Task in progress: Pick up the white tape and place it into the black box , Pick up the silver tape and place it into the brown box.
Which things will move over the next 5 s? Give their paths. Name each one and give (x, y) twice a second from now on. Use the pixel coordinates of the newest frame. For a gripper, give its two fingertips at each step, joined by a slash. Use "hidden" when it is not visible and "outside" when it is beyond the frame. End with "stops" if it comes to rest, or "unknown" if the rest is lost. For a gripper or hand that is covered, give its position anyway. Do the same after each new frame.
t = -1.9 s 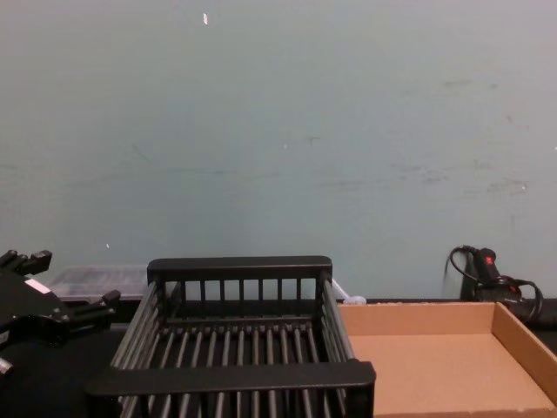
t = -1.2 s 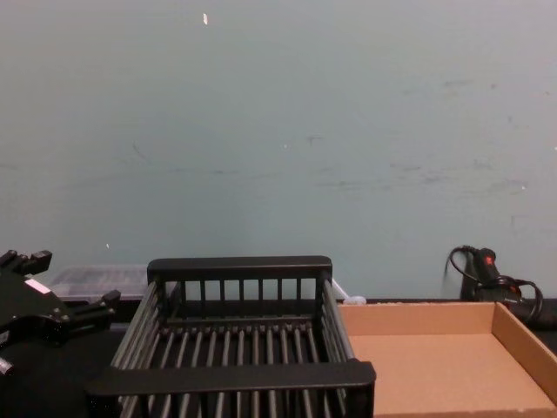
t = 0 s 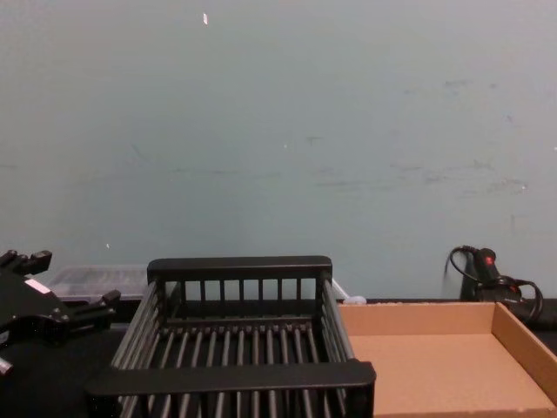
silver tape roll: hidden hidden (548, 352) (538, 364) (528, 376) (520, 386) stops
right gripper: outside outside outside outside outside (513, 324)/(555, 291) (504, 329)/(555, 295) (493, 350)/(555, 314) (464, 405)/(519, 362) (478, 416)/(520, 402) outside

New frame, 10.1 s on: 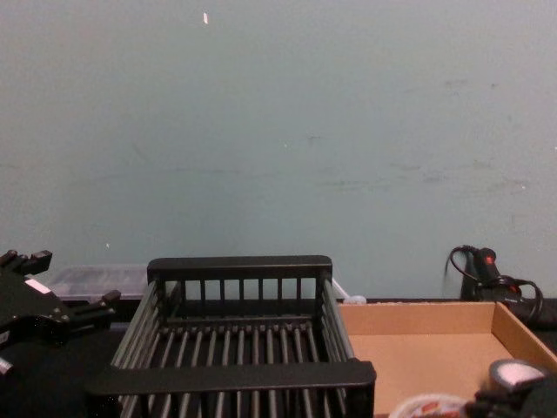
white tape roll: (442, 416) (468, 364) (426, 324) (364, 296) (318, 288) (296, 291) (293, 306) (277, 373) (269, 378) stops
right gripper: (466, 411)/(477, 401) (480, 335)/(490, 327) (440, 297)/(449, 291) (381, 272)/(390, 265) (335, 265)/(344, 258) (314, 269)/(323, 262) (313, 269)/(324, 259) (304, 276)/(333, 254) (296, 279)/(345, 249) (330, 264)/(387, 231) (418, 253)/(485, 219)

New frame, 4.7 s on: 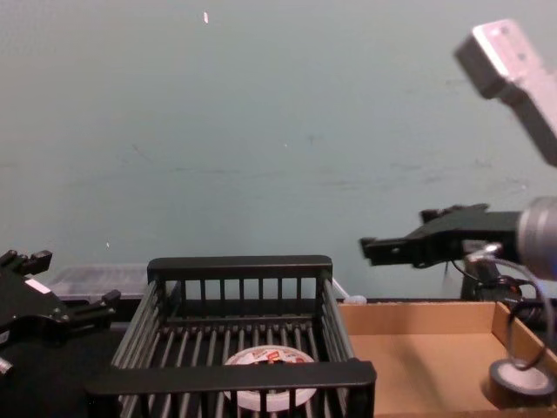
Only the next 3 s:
right gripper: (362, 249)/(422, 217) (456, 256)/(527, 220) (514, 314)/(555, 279) stops

